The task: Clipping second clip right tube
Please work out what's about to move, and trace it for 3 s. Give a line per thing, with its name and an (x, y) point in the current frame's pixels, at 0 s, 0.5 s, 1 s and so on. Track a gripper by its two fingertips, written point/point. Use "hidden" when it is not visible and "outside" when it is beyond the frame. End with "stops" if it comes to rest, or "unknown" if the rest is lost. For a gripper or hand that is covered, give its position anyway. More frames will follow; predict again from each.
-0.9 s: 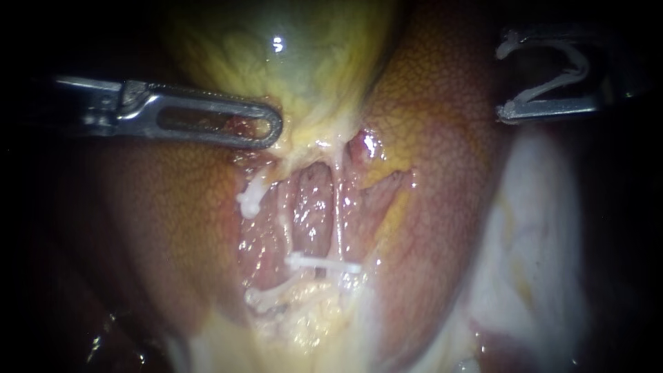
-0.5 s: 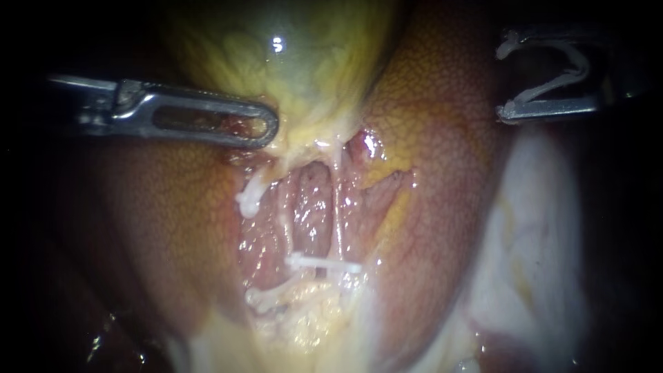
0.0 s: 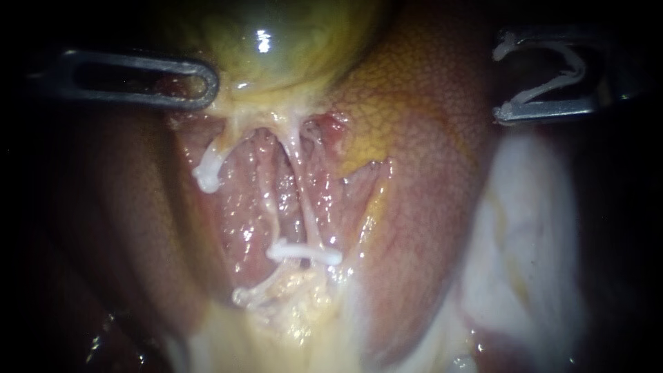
white surgical clip: (538, 76) (468, 124) (410, 165) (369, 193) (328, 221) (310, 240) (299, 254)
right gripper: (498, 35)/(494, 119) (431, 88)/(424, 167) (374, 132)/(367, 207) (333, 165)/(329, 235) (291, 199)/(290, 263) (270, 220)/(276, 281) (257, 234)/(268, 294)

